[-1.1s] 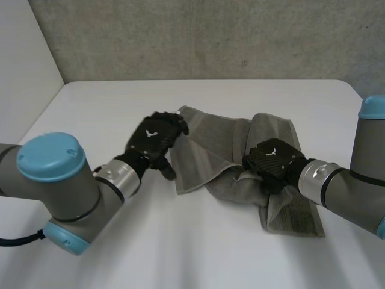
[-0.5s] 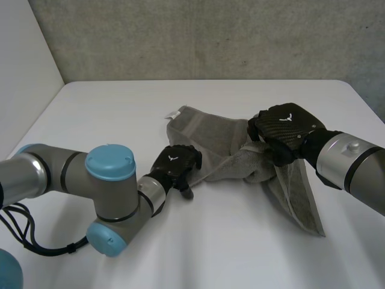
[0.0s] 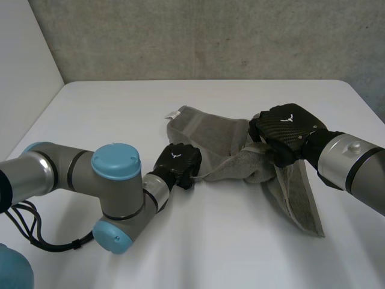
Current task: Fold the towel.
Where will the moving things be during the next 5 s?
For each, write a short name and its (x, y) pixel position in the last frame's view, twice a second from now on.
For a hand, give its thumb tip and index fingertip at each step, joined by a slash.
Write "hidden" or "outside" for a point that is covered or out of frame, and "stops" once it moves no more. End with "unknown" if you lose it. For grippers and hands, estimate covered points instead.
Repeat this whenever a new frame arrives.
gray towel: (244, 155) (249, 158) (252, 96) (233, 105) (212, 146) (207, 152) (213, 151) stops
left robot hand: (190, 184)/(195, 175) (176, 148)/(180, 139) outside (96, 108)/(103, 108) (96, 126)/(103, 125) (95, 137)/(101, 137) (92, 127)/(99, 125) (93, 128)/(99, 127) (94, 128)/(100, 128) stops
right robot hand: (269, 155)/(255, 141) (280, 169)/(265, 157) outside (259, 169)/(233, 151) (261, 174)/(234, 142) (288, 186)/(262, 146) (333, 200)/(314, 171) (324, 195)/(307, 170) (319, 191)/(303, 167) (313, 191)/(297, 168) (311, 189)/(296, 165)

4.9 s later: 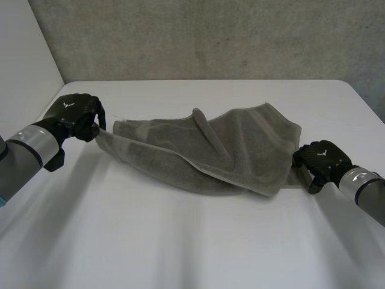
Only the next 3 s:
gray towel: (213, 152) (212, 152) (211, 151) (212, 148) (220, 148) (218, 149) (215, 150)
left robot hand: (96, 129)/(103, 129) (96, 129)/(103, 129) (96, 127)/(103, 126) (90, 113)/(97, 111) (80, 101)/(89, 98) (88, 107)/(96, 103) (97, 113)/(103, 108)
right robot hand: (312, 190)/(297, 166) (307, 182)/(292, 163) (310, 165)/(300, 155) (333, 126)/(326, 121) (363, 101)/(353, 97) (347, 111)/(339, 106) (330, 120)/(324, 114)

